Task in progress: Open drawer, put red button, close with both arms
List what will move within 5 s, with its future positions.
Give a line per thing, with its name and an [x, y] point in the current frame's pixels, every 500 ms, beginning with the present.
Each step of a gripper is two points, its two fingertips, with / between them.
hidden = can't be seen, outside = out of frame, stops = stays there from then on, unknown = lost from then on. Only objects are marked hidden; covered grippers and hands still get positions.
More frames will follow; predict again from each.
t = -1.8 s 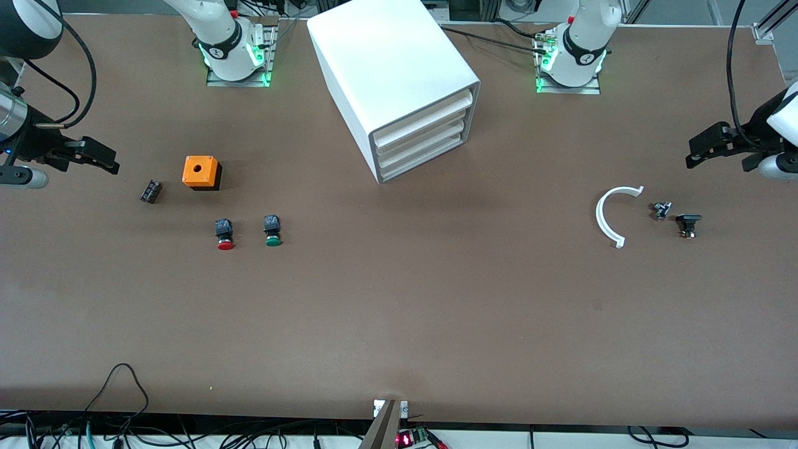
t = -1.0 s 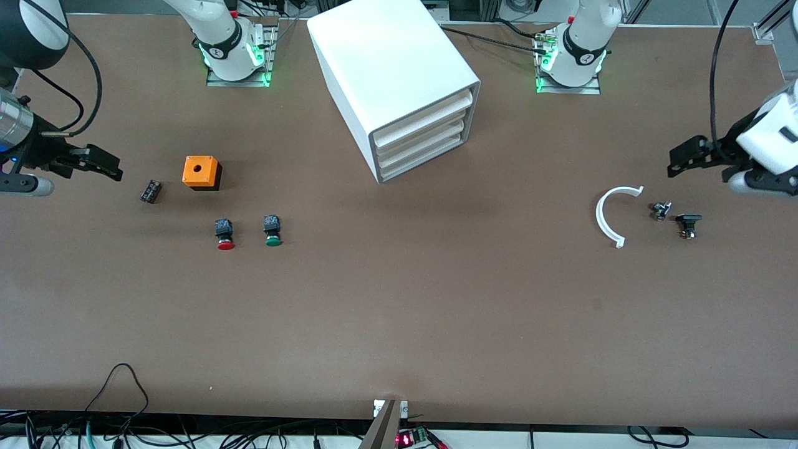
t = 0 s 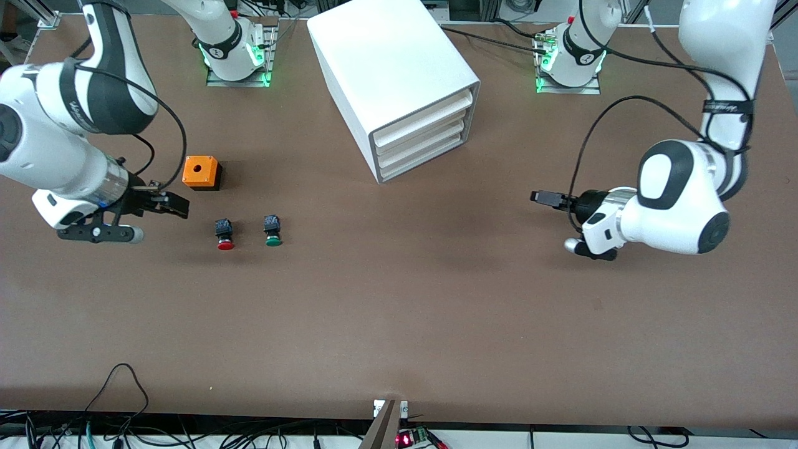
red push button: [224, 234] [224, 234] [224, 234] [224, 234] [224, 234] [224, 235] [225, 238] [223, 244] [237, 251] [284, 243] [359, 215]
white drawer: [405, 100] [405, 100] [405, 100] [405, 100] [406, 101] [439, 155] [441, 160] stops
robot's left gripper: [530, 195]/[556, 201] [464, 154]/[479, 163] [434, 133]/[448, 142] [432, 126]/[443, 135] [436, 130]/[439, 133] [473, 184]/[476, 186] [481, 195]/[492, 203] [531, 223]/[551, 236] [574, 225]/[600, 241] [650, 204]/[685, 223] [695, 182]/[743, 193]
robot's right gripper: [143, 213]/[184, 215] [175, 229]/[211, 231] [190, 228]/[225, 223] [199, 231]/[231, 223] [203, 230]/[234, 221] [206, 232]/[236, 223] [214, 234]/[232, 228] [215, 244]/[229, 239] [203, 260]/[220, 254] [278, 253]/[294, 241] [364, 221]/[374, 205]

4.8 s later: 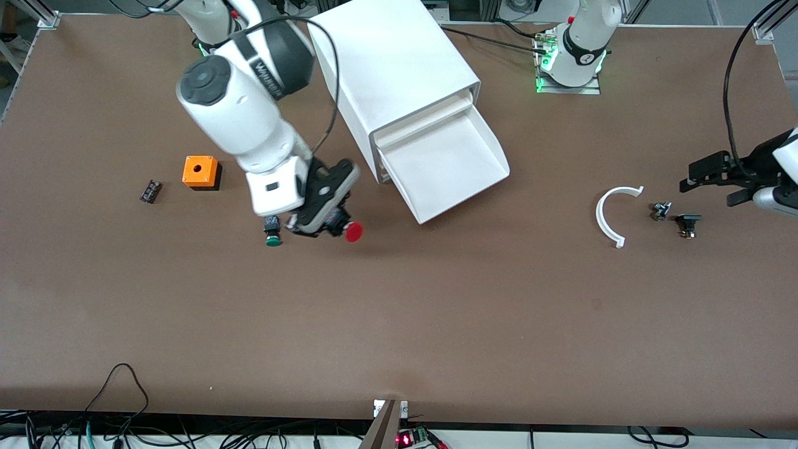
red push button: [339, 226] [397, 193] [430, 175] [436, 174] [440, 173] [440, 173] [440, 173] [440, 173] [435, 165] [423, 147] hidden
white drawer: [443, 162] [443, 162] [443, 162] [443, 162] [443, 162] [443, 162] [443, 162] [443, 162] [437, 153] [424, 133] [411, 110]
robot's left gripper: [683, 188]/[727, 200] [709, 182]/[762, 188] [708, 183]/[762, 187] [711, 183]/[767, 188] [689, 194]/[741, 197] [646, 226]/[692, 223] [571, 244]/[610, 236] [495, 245]/[525, 228] [463, 227]/[493, 212] [433, 190]/[464, 181] [419, 164]/[451, 159]
robot's right gripper: [334, 234]/[346, 218] [401, 202]/[405, 185] [427, 184]/[424, 169] [429, 186]/[423, 172] [438, 180]/[432, 167] [444, 186]/[435, 155] [397, 211]/[415, 176] [291, 248]/[337, 234] [217, 239]/[263, 241] [132, 227]/[179, 240] [84, 190]/[131, 205]

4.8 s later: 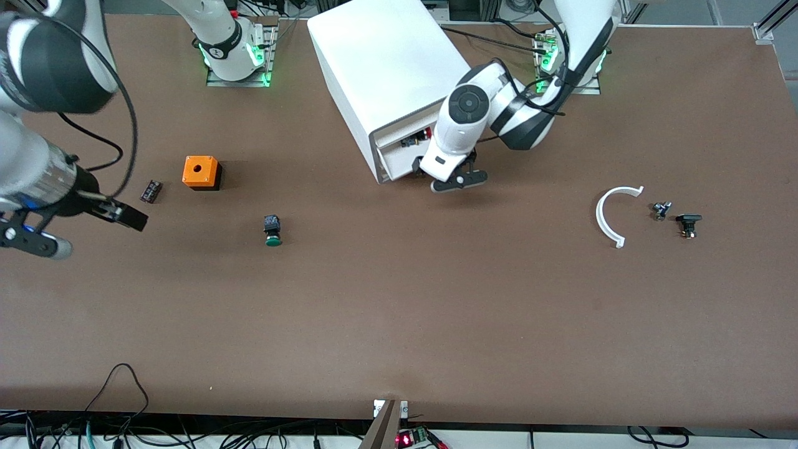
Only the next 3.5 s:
white drawer: [418, 122] [405, 100] stops
robot's left gripper: [423, 174]/[455, 167] [412, 156]/[444, 152] [418, 162]/[450, 157] [501, 220]/[533, 206] [597, 208]/[641, 201] [685, 187]/[737, 191] [691, 177]/[743, 183] [693, 177]/[746, 183]
robot's right gripper: [95, 209]/[141, 226] [63, 179]/[111, 189] [70, 144]/[117, 152] [70, 146]/[116, 152] [65, 141]/[113, 144] [44, 135]/[96, 135] stops

